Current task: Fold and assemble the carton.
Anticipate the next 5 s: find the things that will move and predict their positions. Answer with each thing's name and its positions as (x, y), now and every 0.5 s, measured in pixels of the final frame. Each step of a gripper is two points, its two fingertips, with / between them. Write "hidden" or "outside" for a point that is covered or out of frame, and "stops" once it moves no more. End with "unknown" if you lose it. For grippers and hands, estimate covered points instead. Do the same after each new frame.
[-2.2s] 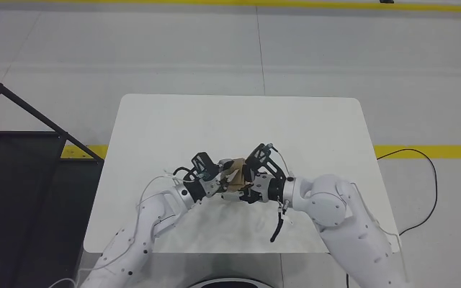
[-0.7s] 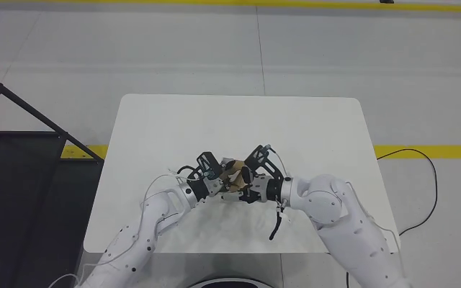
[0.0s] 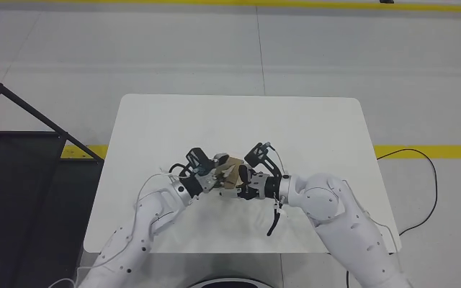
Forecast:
robot's left gripper: (225, 152)/(238, 168) (208, 150)/(221, 162) (206, 149)/(219, 160) (210, 152)/(223, 164) (212, 154)/(224, 166) (211, 153)/(224, 165) (211, 153)/(224, 165) (209, 149)/(222, 162) (208, 144)/(222, 157) (213, 143)/(228, 156) (216, 143)/(231, 157)
robot's right gripper: (221, 195)/(241, 170) (221, 195)/(241, 170) (220, 195)/(241, 170) (219, 195)/(240, 170) (218, 194)/(238, 169) (219, 195)/(239, 168) (219, 196)/(239, 168) (222, 194)/(242, 166) (226, 187)/(246, 161) (222, 177)/(242, 155) (222, 178)/(240, 156)

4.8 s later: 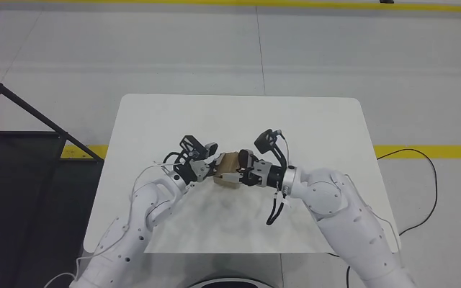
robot's left gripper: (215, 143)/(229, 157) (219, 144)/(234, 158) (220, 144)/(235, 159) (223, 146)/(237, 161) (225, 147)/(239, 162) (226, 148)/(239, 163) (226, 148)/(239, 163) (225, 149)/(238, 164) (224, 148)/(237, 163) (223, 146)/(238, 161) (211, 141)/(227, 154)

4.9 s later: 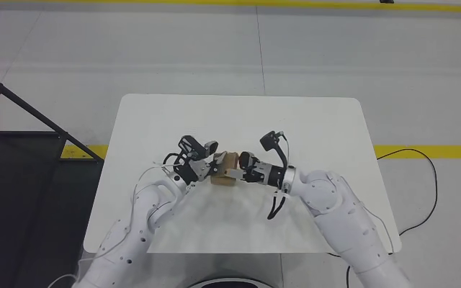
robot's left gripper: (214, 141)/(229, 155) (207, 141)/(222, 153) (202, 141)/(218, 154) (198, 142)/(214, 154) (200, 142)/(216, 155) (203, 141)/(219, 154) (211, 138)/(228, 152) (213, 139)/(229, 153) (214, 139)/(230, 153) (218, 140)/(233, 154) (218, 140)/(233, 155)
robot's right gripper: (226, 173)/(241, 158) (227, 170)/(244, 155) (233, 159)/(247, 145) (230, 160)/(237, 147) (231, 163)/(237, 148) (232, 168)/(238, 152) (243, 162)/(250, 140) (234, 183)/(241, 155) (226, 177)/(235, 154) (225, 178)/(233, 156) (223, 178)/(231, 156)

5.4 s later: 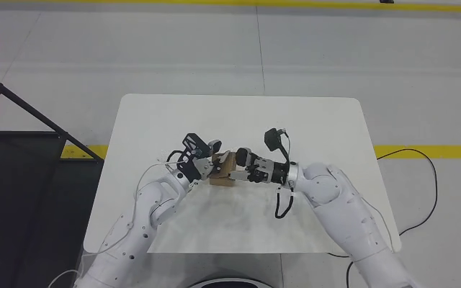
brown cardboard carton: (223, 169) (221, 170) (220, 171) (219, 172) (219, 172) (217, 172) (214, 173) stops
robot's left gripper: (218, 140)/(233, 155) (218, 140)/(234, 154) (219, 140)/(234, 155) (219, 141)/(234, 155) (219, 141)/(234, 156) (220, 142)/(234, 156) (221, 141)/(235, 156) (220, 141)/(235, 155) (220, 141)/(234, 155) (195, 135)/(212, 147) (196, 148)/(209, 159)
robot's right gripper: (230, 176)/(237, 154) (229, 182)/(236, 159) (222, 194)/(230, 168) (228, 186)/(237, 162) (227, 182)/(236, 162) (221, 181)/(232, 162) (221, 182)/(231, 163) (219, 184)/(229, 164) (217, 190)/(227, 167) stops

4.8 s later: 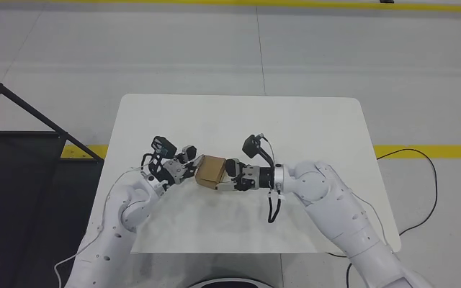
robot's left gripper: (193, 147)/(207, 159) (200, 149)/(212, 160) (202, 150)/(214, 161) (203, 150)/(215, 162) (202, 148)/(215, 160) (202, 149)/(215, 161) (204, 150)/(216, 162) stops
robot's right gripper: (217, 189)/(227, 165) (215, 190)/(226, 166) (214, 190)/(225, 168) (214, 192)/(225, 169) (215, 192)/(225, 169) (215, 193)/(225, 169) (219, 179)/(233, 163) (219, 179)/(234, 172) (215, 174)/(230, 168) (211, 173)/(227, 166) (212, 170)/(219, 168)

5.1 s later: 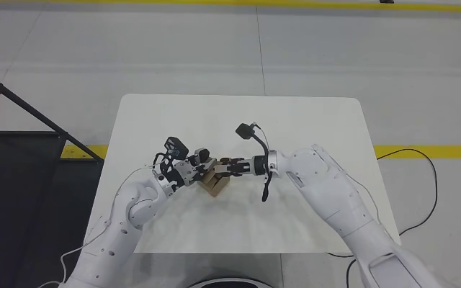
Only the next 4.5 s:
brown cardboard carton: (214, 177) (214, 177) (213, 174) (219, 173) (222, 173) stops
robot's right gripper: (213, 169)/(219, 167) (214, 166)/(220, 165) (217, 163)/(220, 162) (216, 162)/(232, 159) (215, 166)/(236, 157) (216, 165)/(239, 154) (218, 165)/(246, 156) (220, 166)/(235, 161) (216, 168)/(231, 162) (214, 168)/(231, 161)

